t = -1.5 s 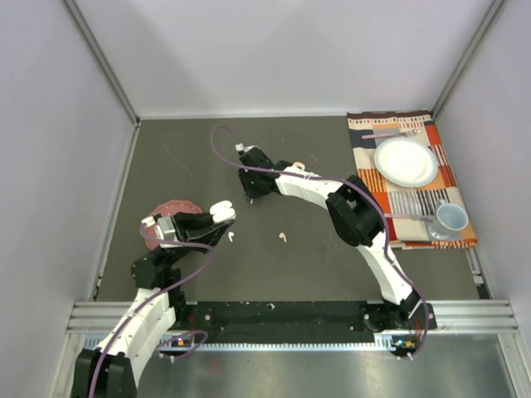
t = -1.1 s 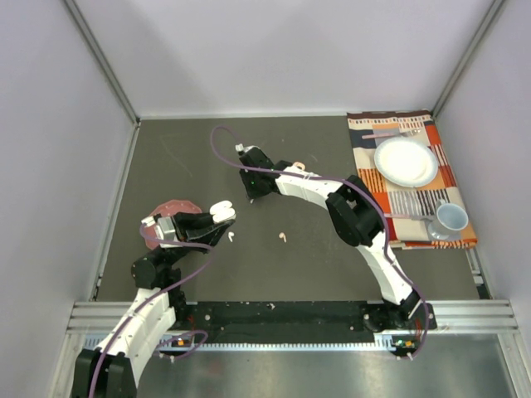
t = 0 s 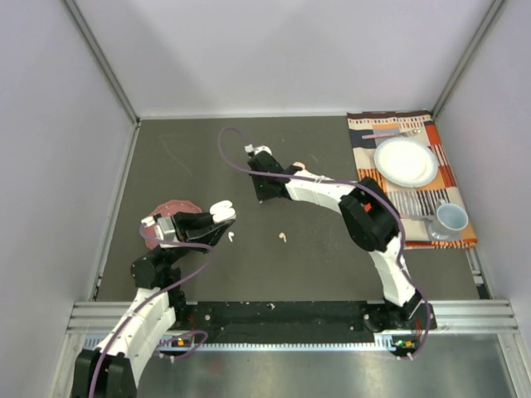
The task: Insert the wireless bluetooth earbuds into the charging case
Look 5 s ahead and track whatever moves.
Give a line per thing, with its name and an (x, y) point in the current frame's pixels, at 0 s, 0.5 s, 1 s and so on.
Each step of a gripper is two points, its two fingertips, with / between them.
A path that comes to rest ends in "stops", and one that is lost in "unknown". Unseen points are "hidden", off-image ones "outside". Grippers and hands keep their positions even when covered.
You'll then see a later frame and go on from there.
white earbud: (261, 201) (270, 187) (280, 173) (276, 174) (258, 189) (239, 203) hidden hidden hidden hidden hidden
robot's right gripper: (259, 195)/(262, 194) (282, 173)/(285, 172) (285, 169)/(288, 168) (274, 174)/(277, 172) (256, 189)/(259, 186) (238, 203)/(240, 199) (231, 208)/(233, 205) stops

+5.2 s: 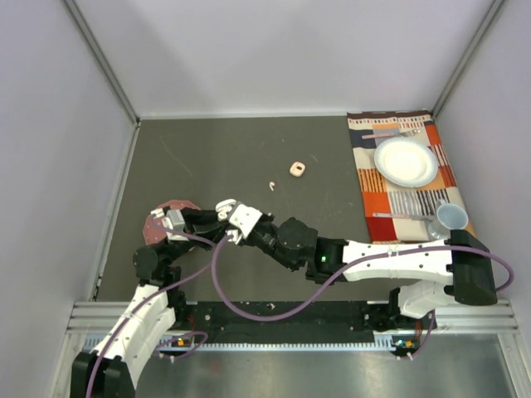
white charging case: (227, 210) (227, 208) (227, 208) (227, 208) (227, 208) (227, 208) (227, 208) (225, 208) (222, 207) (217, 200) (188, 181)
robot's left gripper: (233, 209)/(237, 216) (233, 209)/(237, 216) (233, 209)/(236, 215) (233, 209)/(236, 215) (233, 209)/(237, 215) (233, 209)/(237, 215) (233, 209)/(237, 215) (233, 209)/(236, 215) (228, 206)/(232, 214) (227, 203)/(231, 210) (192, 180)/(198, 184)
robot's right gripper: (228, 210)/(231, 207) (228, 210)/(231, 206) (228, 208)/(230, 205) (229, 206)/(231, 203) (231, 205)/(233, 202) (230, 209)/(234, 202) (223, 214)/(241, 187) (257, 176)/(290, 153) (293, 168)/(316, 175) (288, 196)/(311, 203) (248, 212)/(272, 213)

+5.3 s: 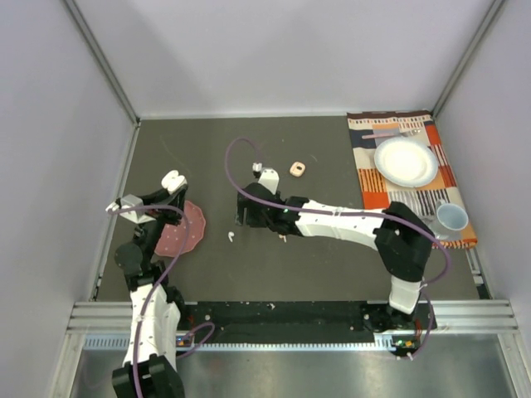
robot's right gripper: (238, 217)/(258, 217) (233, 224)/(252, 226) (229, 228)/(246, 229) (227, 233)/(238, 234) stops

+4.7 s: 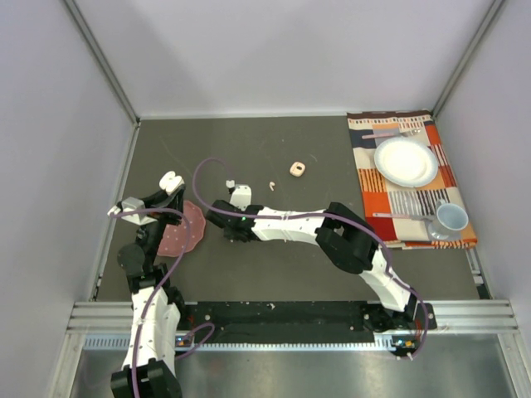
robot's right gripper: (231, 231)/(237, 231) (227, 231)/(236, 231) (228, 231)/(236, 231) (229, 231)/(236, 232) (230, 232)/(236, 232) (230, 232)/(236, 232) (229, 232)/(236, 233) (229, 232)/(236, 233) (229, 233)/(236, 234) (233, 234)/(235, 234) (243, 234)/(245, 234)

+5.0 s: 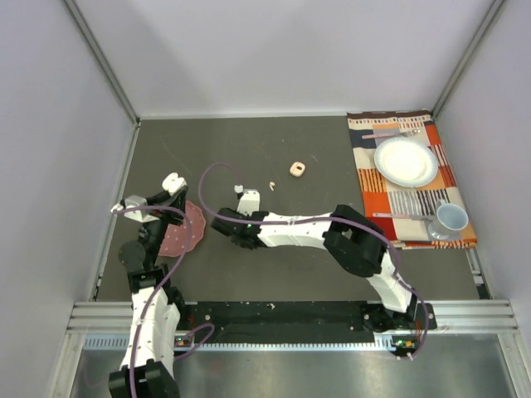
white charging case: (173, 183) (199, 194) (225, 204) (235, 204) (238, 204) (238, 204) (236, 202) stops
robot's left gripper: (179, 184)/(185, 185) (198, 189)/(204, 192) (232, 205)/(235, 212) (244, 205)/(247, 213) stops
robot's right gripper: (241, 234)/(243, 234) (272, 202)/(275, 202) (288, 180)/(290, 179) (266, 193)/(268, 192) (250, 197)/(253, 196) (236, 200)/(238, 198) stops

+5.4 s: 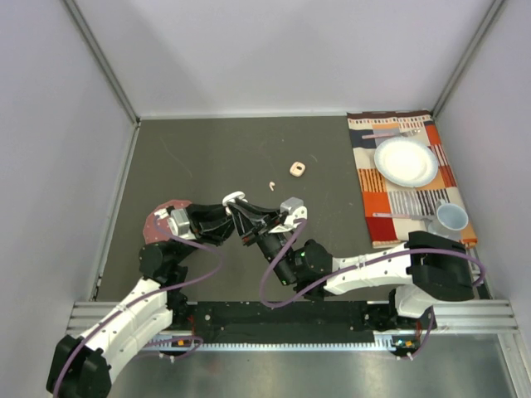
white charging case: (234, 201) (233, 201) (234, 200) (233, 200) (233, 199) (235, 198) (234, 201) (246, 205) (251, 206) (252, 205) (254, 202)
robot's left gripper: (241, 202)/(245, 209) (241, 201)/(245, 208) (241, 201)/(245, 208) (240, 201)/(245, 207) (240, 200)/(244, 207) (241, 195)/(246, 202) (239, 201)/(244, 207) (252, 205)/(255, 212) (257, 208)/(260, 216) (259, 206)/(261, 214) (260, 203)/(262, 211)
robot's right gripper: (232, 200)/(235, 199) (232, 200)/(235, 199) (227, 204)/(236, 199) (232, 202)/(244, 194) (245, 192)/(272, 177) (288, 133)/(316, 135) (283, 164)/(310, 164) (269, 173)/(291, 170) (258, 186)/(278, 181) (252, 186)/(272, 178) (252, 191)/(273, 180)

